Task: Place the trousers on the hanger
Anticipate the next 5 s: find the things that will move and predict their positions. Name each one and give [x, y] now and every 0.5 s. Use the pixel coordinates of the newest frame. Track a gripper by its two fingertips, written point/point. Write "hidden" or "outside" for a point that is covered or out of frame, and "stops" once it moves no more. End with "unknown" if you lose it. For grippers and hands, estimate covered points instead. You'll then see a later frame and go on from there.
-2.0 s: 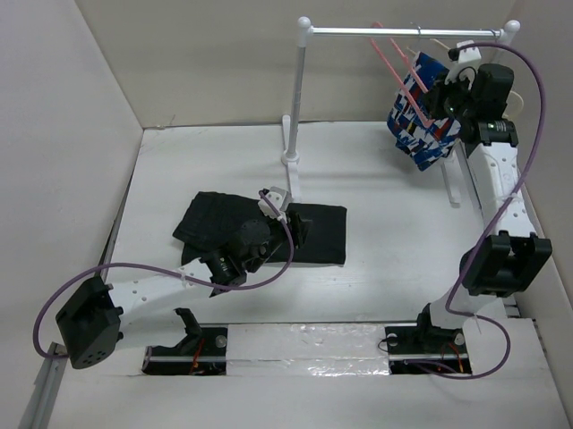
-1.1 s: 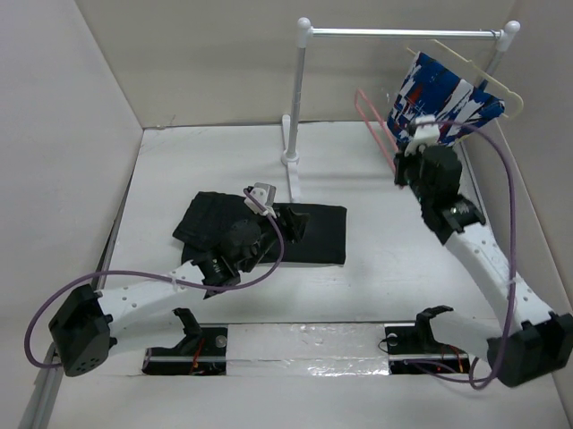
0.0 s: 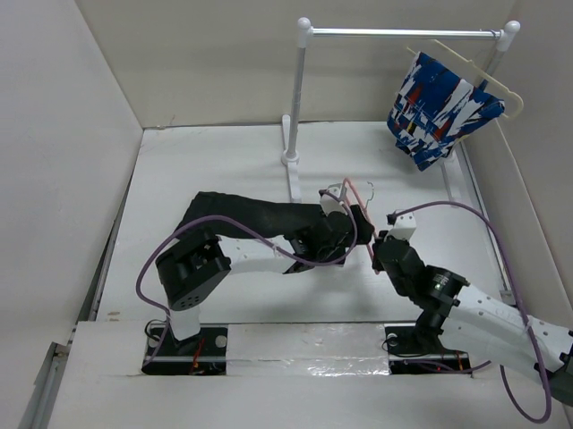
pink hanger: [363, 223] [364, 227] [368, 213] [355, 236] [345, 243] [341, 244] [340, 243] [337, 242] [336, 242] [334, 240] [340, 238]
robot's left gripper: [355, 228]/[370, 227] [366, 223]/[377, 221] [374, 223]/[374, 223] [352, 244]/[352, 244] [342, 247]/[342, 247] [341, 249]/[341, 249] [339, 247]/[339, 247] [337, 246]/[337, 246] [335, 246]/[335, 246] [331, 242]/[331, 242] [338, 242]/[338, 242]
robot's right gripper: [375, 243]/[376, 243] [372, 246]/[373, 246] [370, 249]/[372, 248] [367, 245]/[381, 244] [364, 230]/[364, 230] [341, 232]/[349, 231] [335, 231]/[345, 231] [342, 234]/[342, 234] [340, 234]/[352, 234] [339, 230]/[340, 230] [350, 225]/[351, 225]

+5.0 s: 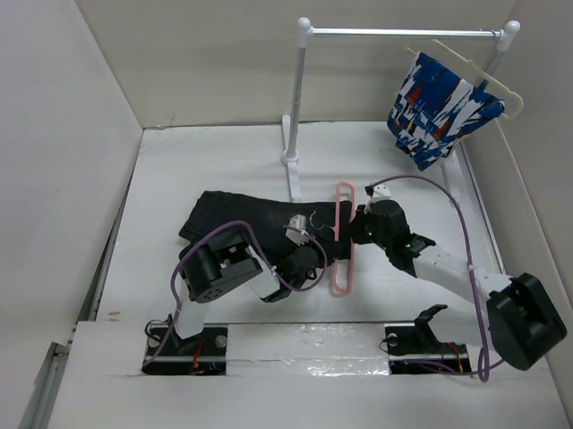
pink hanger: [341, 238] [319, 236] [300, 234] [295, 235] [304, 229] [304, 234] [303, 232] [307, 196] [334, 119] [344, 91] [351, 76]
black trousers: [263, 228] [297, 227] [304, 228] [300, 233] [310, 240] [307, 245] [305, 241] [307, 209] [345, 144] [349, 118] [355, 106]
robot's left gripper: [338, 242]/[338, 242] [315, 239]/[315, 239] [296, 237]/[296, 237] [294, 235]/[294, 235] [301, 231]/[301, 231] [300, 238]/[301, 238] [301, 240]/[301, 240] [280, 200]/[290, 202] [221, 205]/[230, 205] [195, 212]/[205, 211] [201, 214]/[213, 213]
robot's right gripper: [349, 225]/[349, 225] [382, 221]/[383, 221] [395, 224]/[395, 224] [383, 226]/[400, 228] [313, 227]/[323, 226] [295, 228]/[302, 228] [289, 229]/[291, 229] [297, 183]/[298, 185] [326, 101]/[327, 104] [335, 72]/[336, 76] [344, 56]/[345, 61]

